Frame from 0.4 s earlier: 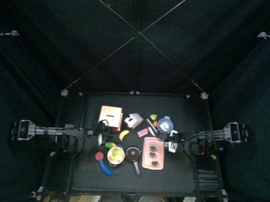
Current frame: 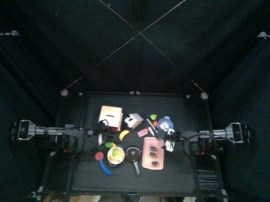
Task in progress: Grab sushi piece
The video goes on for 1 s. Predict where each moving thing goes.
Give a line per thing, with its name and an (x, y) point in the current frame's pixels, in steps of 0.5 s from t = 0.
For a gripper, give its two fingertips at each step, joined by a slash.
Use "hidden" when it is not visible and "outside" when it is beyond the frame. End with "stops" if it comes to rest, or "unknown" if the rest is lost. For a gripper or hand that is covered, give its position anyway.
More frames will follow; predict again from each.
robot's right gripper: (162, 149)/(163, 140) (157, 151)/(157, 142) (154, 152)/(154, 143)

